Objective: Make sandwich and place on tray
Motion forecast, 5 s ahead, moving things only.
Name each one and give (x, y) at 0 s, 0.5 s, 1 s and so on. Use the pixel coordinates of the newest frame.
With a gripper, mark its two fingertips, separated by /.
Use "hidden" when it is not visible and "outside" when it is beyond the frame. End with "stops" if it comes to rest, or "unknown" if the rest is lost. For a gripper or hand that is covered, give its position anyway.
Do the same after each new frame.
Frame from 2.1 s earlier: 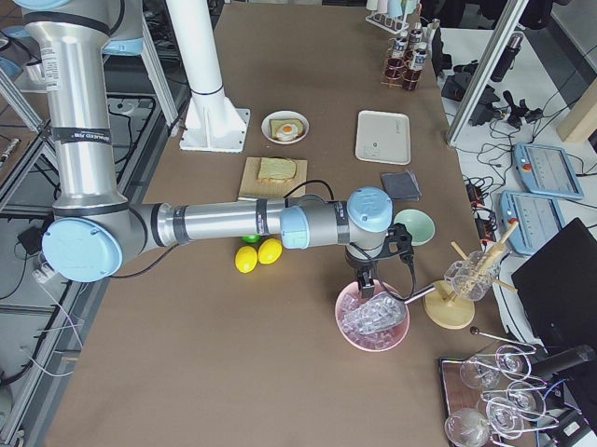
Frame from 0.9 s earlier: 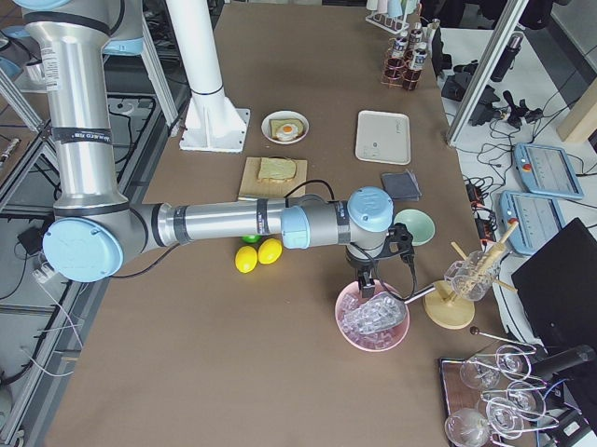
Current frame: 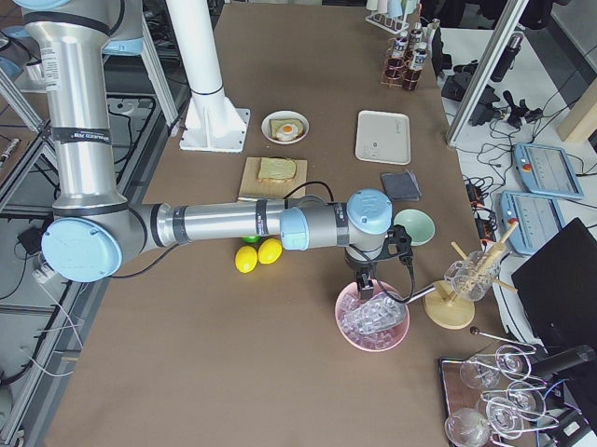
robot's left gripper: outside outside outside outside outside outside outside outside (346, 11)/(347, 17) (341, 34)/(343, 39) (331, 47)/(333, 51)
robot's right gripper: (354, 260)/(362, 292) (354, 260)/(361, 292) (351, 262)/(358, 294) (350, 263)/(357, 295) (350, 263)/(357, 295) (350, 262)/(357, 294) (347, 258)/(354, 289) (349, 236)/(355, 267) (348, 210)/(351, 239) (339, 185)/(341, 212) (316, 167)/(317, 191)

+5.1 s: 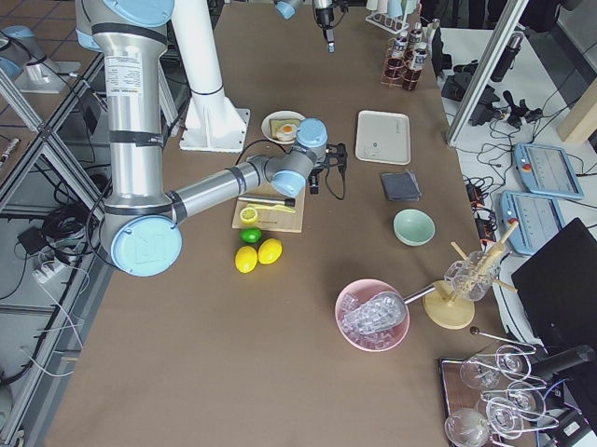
plain bread slice: hidden hidden hidden (277, 169) (277, 169) (278, 164) (282, 146) (286, 129) (286, 123) stops
robot's right gripper: (310, 165)/(311, 188) (294, 157)/(293, 179) (282, 160)/(282, 181) (279, 166)/(279, 185) (281, 175)/(281, 180) (282, 171)/(282, 172) (286, 147)/(285, 148) (290, 126)/(290, 127) (287, 121)/(287, 122) (286, 126)/(286, 127) (286, 127)/(286, 129)

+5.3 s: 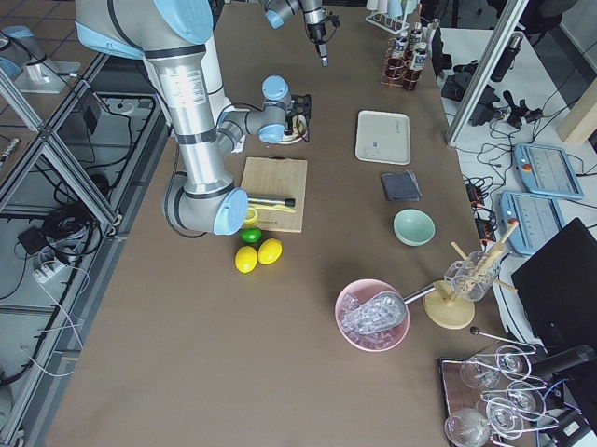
plain bread slice: (285, 124) (285, 124) (285, 124) (285, 124) (285, 124) (285, 124) (287, 122) (294, 118) (323, 119) (353, 120) (383, 121)
round white plate: (285, 128) (285, 128) (285, 128) (285, 128) (285, 128) (285, 128) (288, 126) (295, 122) (323, 123) (353, 124) (382, 125)
bread slice with fried egg: (286, 129) hidden hidden hidden hidden hidden hidden hidden hidden hidden (382, 127)
robot's left gripper: (323, 61)/(325, 66) (311, 78)/(314, 82) (291, 95)/(293, 99) (286, 106)/(288, 110) (288, 112)/(289, 113) (287, 114)/(287, 115) (286, 114)/(286, 115) (296, 108)/(296, 108) (332, 97)/(332, 97) (359, 111)/(360, 111) (367, 117)/(368, 117)
robot's right gripper: (291, 116)/(291, 131) (311, 115)/(309, 137) (322, 126)/(320, 148) (324, 131)/(322, 153) (324, 135)/(322, 157) (325, 137)/(323, 159) (325, 137)/(323, 158) (327, 137)/(325, 158) (328, 136)/(326, 158) (331, 137)/(329, 159) (334, 138)/(332, 160)

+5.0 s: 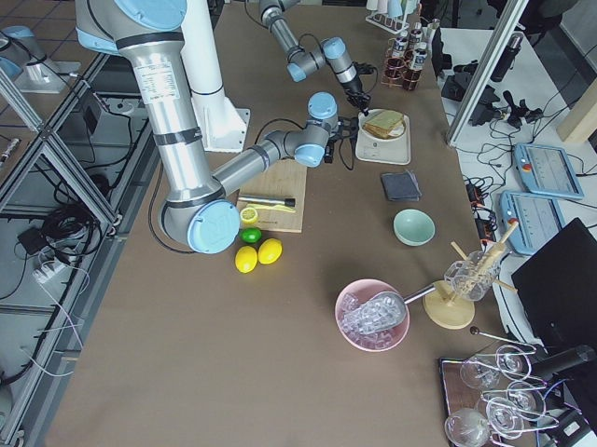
robot's left gripper: (367, 117)/(368, 117) (369, 118)/(370, 118) (372, 109)/(382, 110) (364, 88)/(377, 91) (354, 55)/(363, 61) (356, 16)/(361, 25) outside outside outside outside outside
robot's right gripper: (334, 138)/(332, 160) (337, 140)/(335, 162) (339, 138)/(338, 160) (347, 140)/(345, 163) (362, 160)/(363, 184) (373, 199)/(381, 223) (377, 235)/(387, 263) (368, 249)/(376, 279) (360, 256)/(367, 287) (354, 262)/(360, 294) (340, 267)/(344, 299)

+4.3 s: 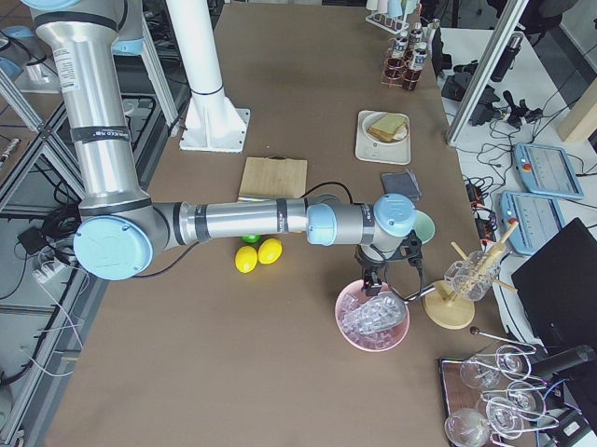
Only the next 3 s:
robot's right gripper: (358, 259)/(364, 290) (344, 265)/(349, 298) (340, 267)/(344, 299) stops

